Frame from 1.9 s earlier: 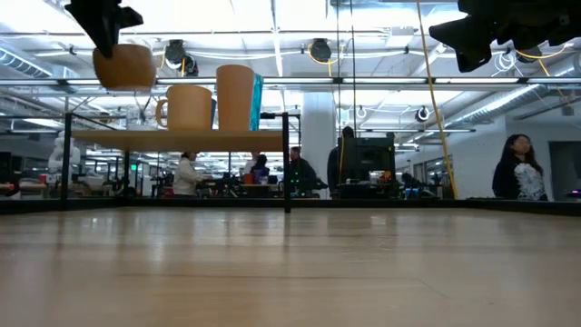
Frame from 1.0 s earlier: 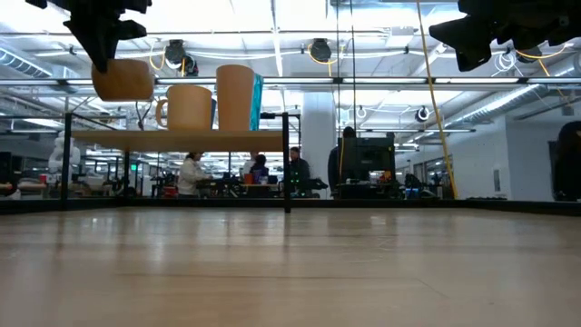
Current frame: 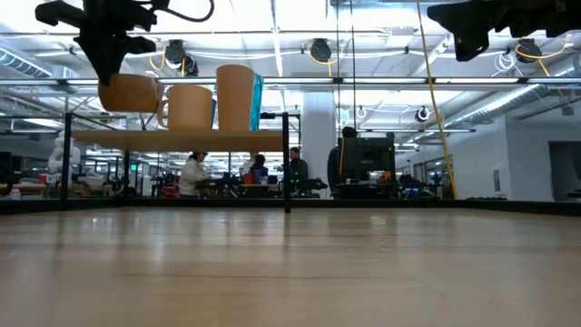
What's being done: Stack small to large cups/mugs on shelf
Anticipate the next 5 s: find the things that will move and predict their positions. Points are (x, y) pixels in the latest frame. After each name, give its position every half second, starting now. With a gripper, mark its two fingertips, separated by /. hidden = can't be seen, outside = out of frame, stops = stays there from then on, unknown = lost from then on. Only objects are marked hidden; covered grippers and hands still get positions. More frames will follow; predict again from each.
short brown cup: (130, 94) (131, 100) (133, 105) (133, 113) (134, 114) (137, 114) stops
robot's left gripper: (109, 86)/(108, 86) (111, 92)/(109, 92) (112, 97)/(110, 96) (111, 103)/(109, 103) (113, 104)/(109, 104) (120, 105)/(116, 105) (122, 105)/(115, 105) (123, 105)/(116, 105) (126, 101)/(110, 101) (126, 82)/(110, 84) (140, 56)/(136, 56)
robot's right gripper: outside/(430, 17) outside/(430, 18) outside/(430, 18) outside/(430, 18) outside/(430, 17) outside/(430, 17) outside/(430, 17) outside/(430, 17) outside/(430, 17) outside/(429, 12) outside/(414, 14)

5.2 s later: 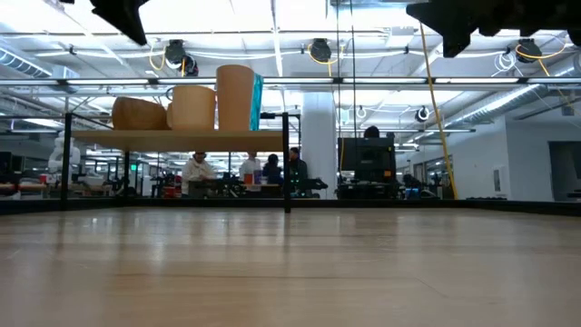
robot's left gripper: (145, 46)/(145, 46) (170, 6)/(169, 6) outside outside (199, 0)/(199, 0) (194, 20)/(194, 20) (177, 37)/(177, 37) (165, 54)/(165, 54) (165, 60)/(165, 60) (162, 68)/(162, 68) (152, 73)/(152, 73)
robot's right gripper: outside/(410, 12) outside outside outside (404, 22)/(404, 22) (411, 49)/(411, 49) (426, 63)/(426, 63) (435, 83)/(435, 83) (440, 86)/(440, 86) stops

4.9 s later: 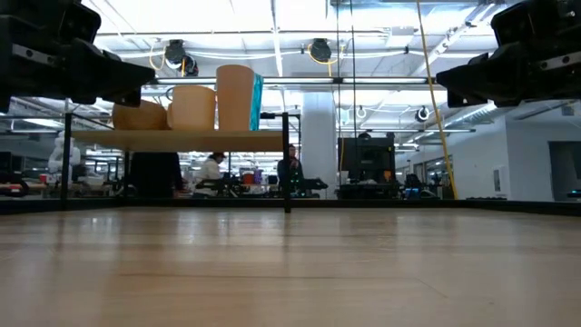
robot's left gripper: (152, 72)/(152, 72) (143, 63)/(143, 63) (131, 54)/(131, 54) (129, 56)/(129, 56) (132, 58)/(132, 58) (133, 59)/(133, 59) (134, 65)/(134, 65) (128, 46)/(128, 46) (125, 44)/(125, 44) (131, 71)/(131, 71) (134, 74)/(134, 74)
robot's right gripper: (441, 88)/(441, 88) (445, 79)/(445, 79) (462, 61)/(462, 61) (460, 63)/(460, 63) (462, 64)/(462, 64) (468, 65)/(468, 65) (456, 83)/(456, 83) stops

